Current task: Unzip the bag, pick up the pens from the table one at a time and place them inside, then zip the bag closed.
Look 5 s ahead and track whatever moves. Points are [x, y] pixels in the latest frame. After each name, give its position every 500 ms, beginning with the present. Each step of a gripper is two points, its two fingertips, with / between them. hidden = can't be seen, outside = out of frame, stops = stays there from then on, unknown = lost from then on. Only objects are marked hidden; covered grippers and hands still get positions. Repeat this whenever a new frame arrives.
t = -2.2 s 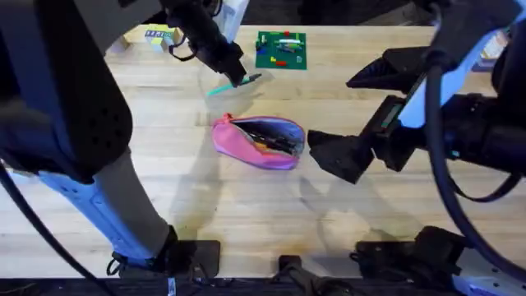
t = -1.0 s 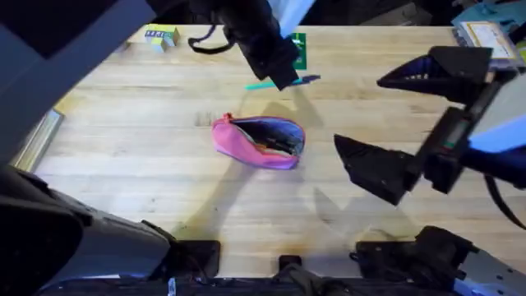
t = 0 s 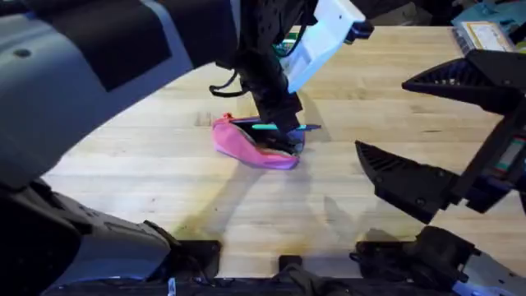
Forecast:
green pen: [287, 127] [265, 135] [253, 127] hidden hidden [256, 132] stops
robot's left gripper: [292, 125]/[292, 125] [276, 139]/[276, 139] [258, 128]/[258, 128] [254, 112]/[265, 145] [252, 102]/[264, 137] [220, 83]/[240, 116] [216, 79]/[237, 112] [191, 84]/[205, 120] [174, 92]/[183, 127] [183, 97]/[188, 129] [186, 95]/[191, 126]
robot's right gripper: [357, 140]/[403, 84] [357, 140]/[403, 84] [357, 140]/[403, 84] [357, 140]/[403, 84] [357, 140]/[403, 84] [357, 140]/[403, 84] [357, 140]/[403, 84] [358, 151]/[401, 97] stops

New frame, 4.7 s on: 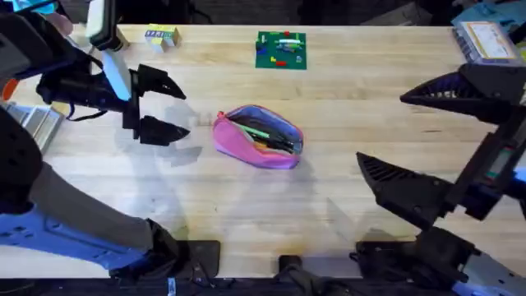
robot's right gripper: [358, 151]/[401, 97] [346, 142]/[388, 90] [275, 118]/[311, 82] [243, 105]/[282, 83] [235, 98]/[275, 82] [209, 114]/[250, 96] [189, 109]/[232, 88] [191, 120]/[229, 99] [191, 123]/[226, 103] [202, 109]/[234, 97] [211, 115]/[228, 109]

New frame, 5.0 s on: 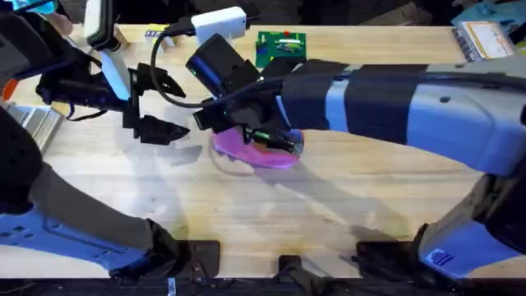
robot's left gripper: [185, 94]/[190, 126] [185, 94]/[190, 126] [185, 94]/[190, 126] [185, 94]/[190, 126] [185, 94]/[190, 126] [185, 94]/[190, 126] [185, 95]/[190, 126] [189, 97]/[194, 128] [213, 102]/[216, 134] [219, 104]/[222, 135] [220, 109]/[223, 138]
robot's right gripper: [211, 115]/[228, 109] [212, 114]/[223, 110] [212, 114]/[224, 109] [211, 117]/[220, 113] [214, 114]/[215, 114] stops

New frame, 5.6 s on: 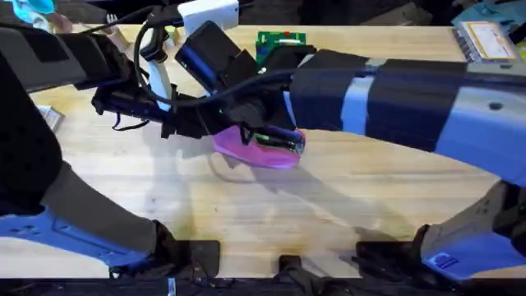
pink zippered pencil bag: [260, 141] [262, 141] [265, 142] [267, 141] [269, 139] [272, 140] [275, 140] [276, 136] [276, 137] [271, 137] [268, 136]
robot's right gripper: [213, 111]/[213, 111] [229, 108]/[229, 108] [261, 114]/[261, 114] [290, 115]/[290, 115] [310, 116]/[310, 116] [325, 129]/[326, 129] [332, 133]/[332, 133] [341, 119]/[341, 119] [341, 130]/[341, 130] [344, 111]/[383, 122] [339, 104]/[383, 108]

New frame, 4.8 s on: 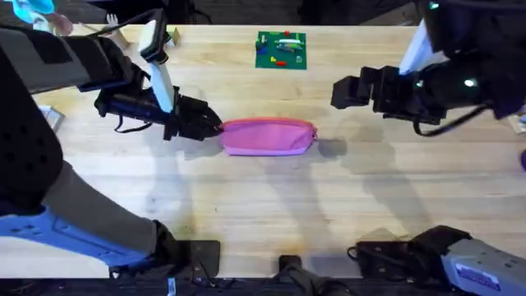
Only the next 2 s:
robot's left gripper: [223, 126]/[223, 126] [222, 117]/[224, 136] [221, 118]/[223, 146] [203, 105]/[214, 136] [179, 101]/[209, 126]
robot's right gripper: [342, 103]/[385, 112] [338, 104]/[383, 107] [338, 105]/[383, 106] [344, 110]/[389, 108] [365, 118]/[414, 115]

